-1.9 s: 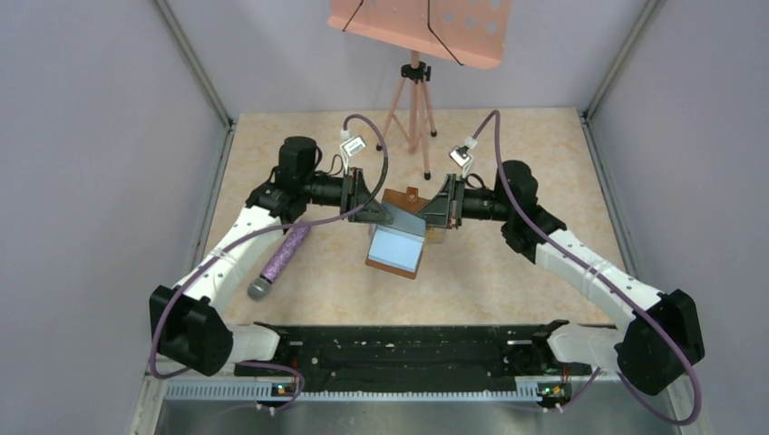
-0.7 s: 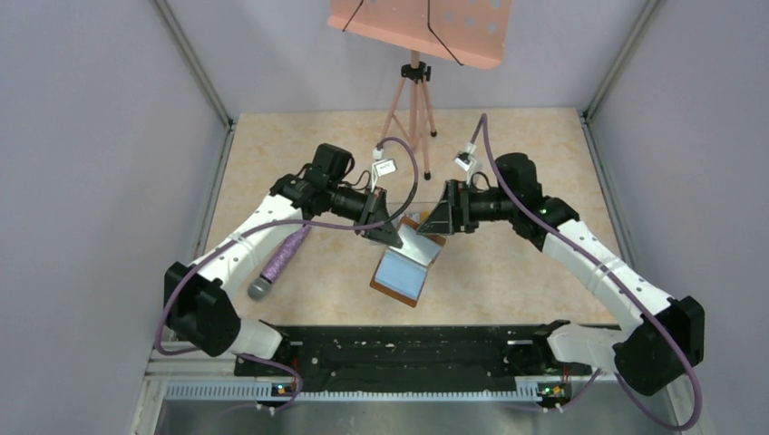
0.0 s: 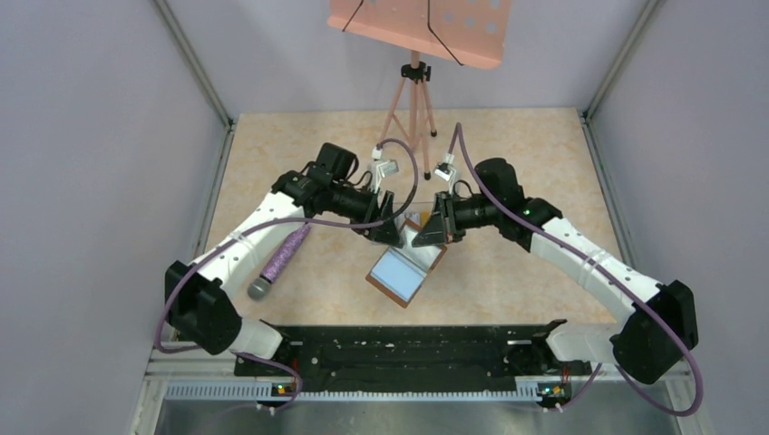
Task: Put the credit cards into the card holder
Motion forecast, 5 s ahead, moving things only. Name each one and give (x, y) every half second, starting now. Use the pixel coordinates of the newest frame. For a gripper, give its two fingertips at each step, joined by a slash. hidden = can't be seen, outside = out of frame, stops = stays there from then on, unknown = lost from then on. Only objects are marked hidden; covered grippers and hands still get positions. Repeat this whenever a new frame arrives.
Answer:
brown leather card holder: (407, 263) (444, 272) (454, 276) stops
robot's left gripper: (391, 237)/(402, 243) (350, 202)/(380, 211) (368, 210)/(394, 216) (380, 242)/(404, 247) (391, 260)/(411, 265) (393, 263)/(409, 267) (391, 266)/(407, 269) (412, 280)/(420, 282) (442, 280)/(442, 280) (440, 279)/(440, 279) (431, 279)/(431, 279)
robot's right gripper: (414, 242)/(414, 241) (458, 257)/(458, 258) (467, 265)/(470, 268) (477, 254)/(498, 270) (464, 245)/(487, 254) (418, 272)/(422, 272) (434, 260)/(436, 260) (444, 260)/(446, 260) (455, 272)/(467, 273) (452, 287)/(478, 286) (444, 290)/(471, 284)

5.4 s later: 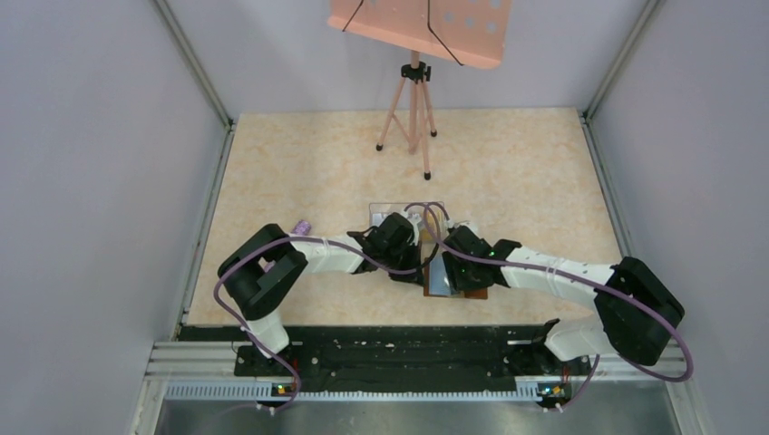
robot's left gripper: (425, 284)/(425, 284) (429, 285)/(429, 285) (432, 282)/(433, 282) (437, 273)/(447, 274) (440, 268)/(452, 269) (439, 260)/(452, 261) (442, 261)/(455, 263) (435, 259)/(450, 261) (443, 263)/(456, 265) (450, 268)/(457, 269) (444, 264)/(458, 267)

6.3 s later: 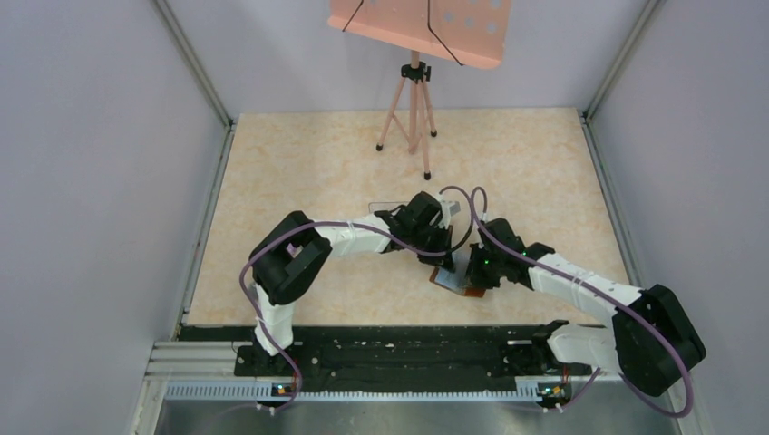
brown leather card holder: (464, 272) (424, 265) (416, 266) (418, 268) (423, 269) (424, 270) (423, 271) (422, 272) (422, 272) (419, 273) (415, 276)
robot's left gripper: (454, 270)/(454, 270) (423, 258)/(423, 258) (421, 267)/(432, 269) (437, 278)/(453, 280) (439, 279)/(451, 280) (418, 272)/(422, 272) (407, 271)/(407, 271) (399, 274)/(399, 274) (392, 272)/(393, 272) (390, 278)/(390, 278) (387, 265)/(395, 266)
robot's right gripper: (462, 283)/(462, 283) (443, 252)/(443, 252) (446, 251)/(446, 251) (456, 244)/(456, 244) (447, 264)/(447, 264) (441, 273)/(441, 273) (441, 271)/(441, 271) (441, 262)/(441, 262) (440, 258)/(440, 258) (425, 249)/(425, 249) (422, 255)/(422, 255)

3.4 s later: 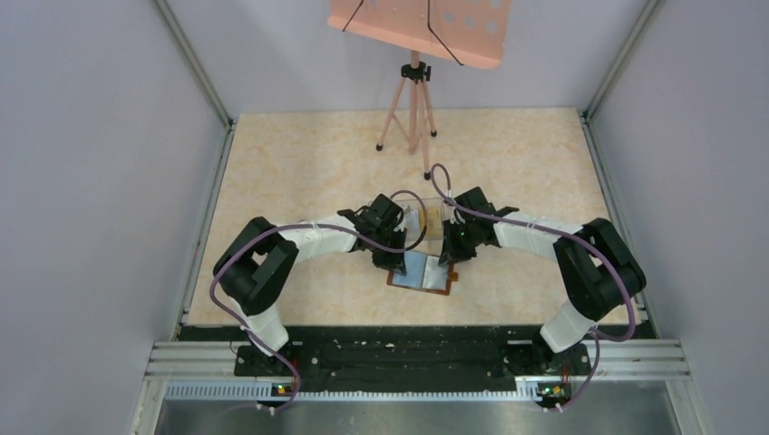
robot's left gripper: (404, 272)/(404, 272) (391, 272)/(394, 272) (391, 277)/(391, 277) (387, 273)/(392, 273) (377, 244)/(389, 243) (362, 231)/(375, 228) (370, 238)/(379, 237) (398, 275)/(404, 275) (419, 279)/(426, 280) (422, 284)/(427, 284) (412, 278)/(416, 278)
robot's right gripper: (440, 263)/(440, 263) (441, 261)/(441, 261) (429, 250)/(429, 250) (421, 252)/(421, 252) (425, 257)/(427, 257) (419, 219)/(433, 219) (411, 246)/(417, 245) (426, 274)/(431, 273) (434, 265)/(439, 265) (432, 276)/(435, 277) (432, 278)/(433, 278)

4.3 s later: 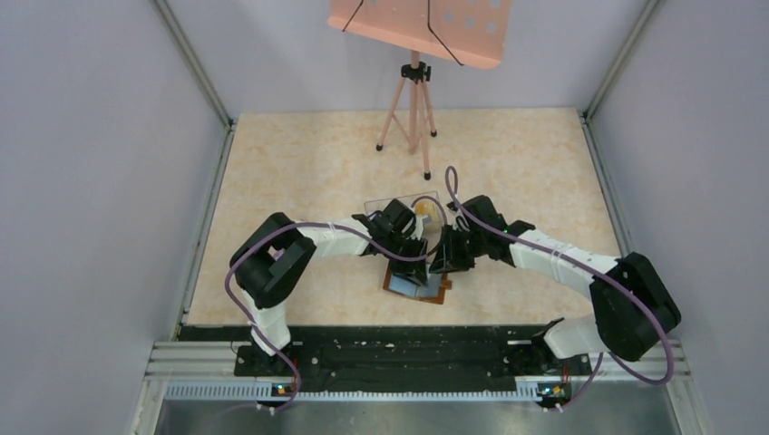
brown leather card holder: (416, 280) (417, 281) (417, 283) (418, 284) (419, 285) (420, 287) (421, 288) (422, 289) stops
robot's left gripper: (421, 284)/(428, 285) (417, 282)/(422, 283) (404, 269)/(406, 269) (405, 250)/(409, 251) (405, 266)/(408, 267) (399, 266)/(409, 268) (393, 234)/(406, 234) (381, 224)/(394, 223) (384, 235)/(395, 234) (385, 240)/(396, 239) (389, 235)/(400, 233)
robot's right gripper: (431, 269)/(435, 270) (433, 280)/(434, 280) (433, 276)/(434, 276) (434, 275)/(435, 275) (437, 279)/(438, 279) (445, 293)/(447, 294) (444, 291)/(447, 291) (431, 257)/(444, 257) (430, 259)/(449, 256) (441, 274)/(444, 274) (443, 278)/(446, 278)

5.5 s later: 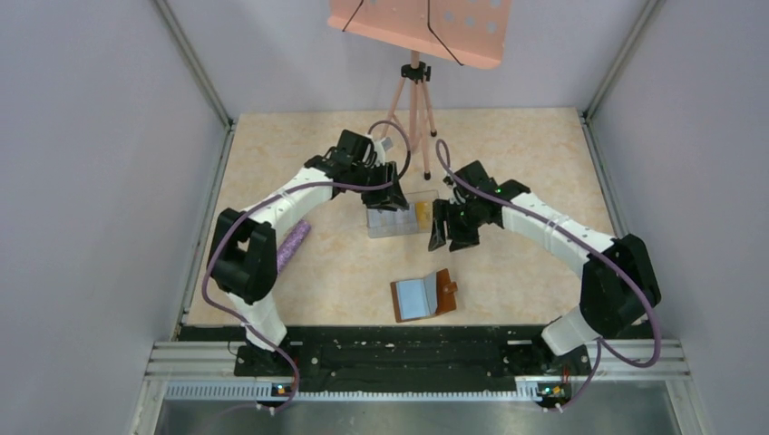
robot's left gripper: (397, 209)/(408, 207) (404, 205)/(415, 203) (404, 211)/(413, 209) (398, 207)/(407, 205) (398, 276)/(399, 275) (425, 288)/(427, 288) (433, 288)/(436, 288) (415, 291)/(418, 291) (407, 294)/(413, 295) (422, 282)/(429, 282) (423, 281)/(433, 281)
robot's right gripper: (432, 247)/(450, 248) (437, 208)/(456, 211) (430, 213)/(442, 215) (424, 211)/(437, 211) (418, 276)/(421, 276) (421, 275)/(424, 274) (441, 289)/(441, 289) (447, 297)/(447, 297) (443, 295)/(443, 295) (434, 280)/(434, 280) (439, 282)/(439, 282)

